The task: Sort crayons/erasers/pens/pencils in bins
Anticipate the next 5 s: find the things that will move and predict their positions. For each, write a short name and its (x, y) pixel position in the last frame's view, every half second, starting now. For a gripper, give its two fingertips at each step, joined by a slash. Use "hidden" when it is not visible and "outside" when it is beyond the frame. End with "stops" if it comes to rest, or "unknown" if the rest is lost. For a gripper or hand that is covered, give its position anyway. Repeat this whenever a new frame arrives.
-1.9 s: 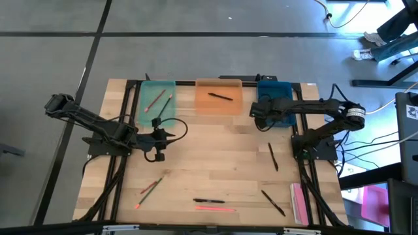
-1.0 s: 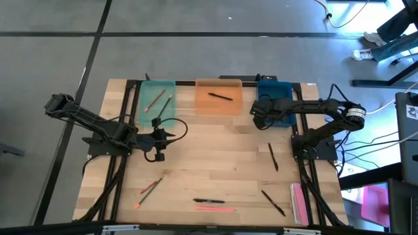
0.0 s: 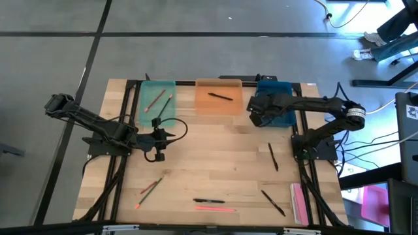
black pen: (273, 157) (273, 157) (273, 157) (273, 157) (273, 157) (273, 157) hidden hidden hidden hidden (239, 136)
robot's left gripper: (175, 137)/(176, 140) (175, 137)/(176, 140) (176, 142)/(176, 146) (179, 148)/(178, 152) stops
robot's right gripper: (265, 112)/(269, 110) (265, 137)/(270, 134) (269, 156)/(274, 154) (272, 161)/(277, 159) (273, 163)/(277, 161) (274, 165)/(278, 164) (271, 167)/(273, 166) (270, 166)/(273, 165) (268, 166)/(270, 165) (262, 164)/(264, 163) (246, 151)/(248, 150)

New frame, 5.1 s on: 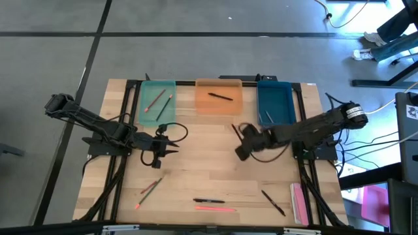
black pen: (239, 136) (227, 102) (223, 91) (223, 94) (222, 95) (221, 97) (220, 100) stops
robot's left gripper: (179, 148)/(178, 151) (179, 143)/(179, 147) (180, 142)/(180, 146) (180, 141)/(180, 144) (180, 141)/(180, 144) (180, 137)/(180, 140) (179, 134)/(179, 137) (173, 139)/(174, 142) (165, 158)/(165, 161) (154, 172)/(155, 175) (150, 183)/(150, 186)
robot's right gripper: (242, 144)/(244, 143) (230, 110)/(232, 108) (225, 96)/(227, 94) (227, 99)/(229, 97) (226, 100)/(227, 98) (226, 101)/(228, 98) (226, 97)/(229, 92) (216, 126)/(217, 120) (219, 157)/(219, 150) (219, 160)/(218, 154) (219, 160)/(219, 154)

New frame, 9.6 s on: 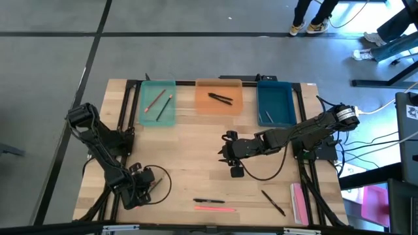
red crayon: (148, 187) hidden hidden hidden (175, 168) (175, 168) (176, 168) (176, 168) (176, 167) stops
robot's left gripper: (149, 184)/(149, 184) (149, 182)/(149, 182) (152, 178)/(152, 178) (168, 170)/(168, 170) (173, 166)/(173, 166) stops
robot's right gripper: (219, 161)/(218, 154) (219, 161)/(218, 154) (219, 161)/(218, 154) (212, 164)/(210, 158) (190, 166)/(188, 160) (180, 164)/(179, 158) (180, 167)/(178, 161) (179, 167)/(177, 161) (179, 168)/(177, 162) (178, 164)/(177, 159) (178, 164)/(177, 162)

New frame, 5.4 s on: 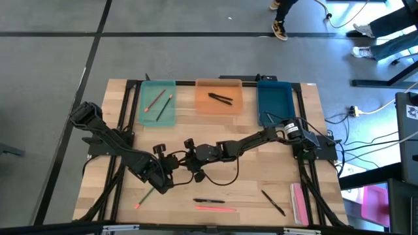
red crayon: (178, 164) (178, 164) (177, 160) (178, 154) (186, 144) hidden hidden hidden hidden hidden hidden
robot's left gripper: (174, 164)/(174, 165) (174, 162)/(175, 166) (174, 161)/(175, 165) (172, 161)/(172, 165) (172, 158)/(173, 162) (173, 156)/(174, 161) (175, 154)/(176, 159) (177, 150)/(178, 154) (177, 150)/(178, 154) (177, 150)/(178, 154) (175, 153)/(177, 157)
robot's right gripper: (178, 164)/(178, 162) (178, 164)/(178, 162) (178, 159)/(178, 157) (182, 155)/(181, 153) (198, 139)/(198, 137) (238, 115)/(239, 113) (265, 112)/(267, 111) (270, 117)/(272, 116) (269, 119)/(270, 118) (268, 119)/(271, 118) (266, 116)/(270, 114)

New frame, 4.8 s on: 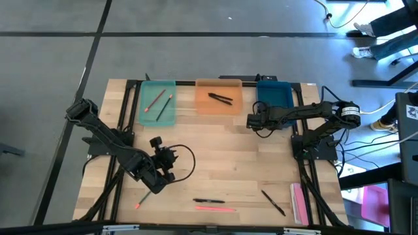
robot's left gripper: (176, 152)/(178, 156) (170, 155)/(172, 159) (162, 162)/(164, 165) (155, 181)/(157, 185) (145, 197)/(147, 201) (142, 199)/(144, 202) (137, 202)/(139, 206) stops
robot's right gripper: (267, 117)/(272, 115) (259, 114)/(263, 112) (238, 124)/(242, 121) (222, 159)/(224, 154) (223, 166)/(224, 161) stops

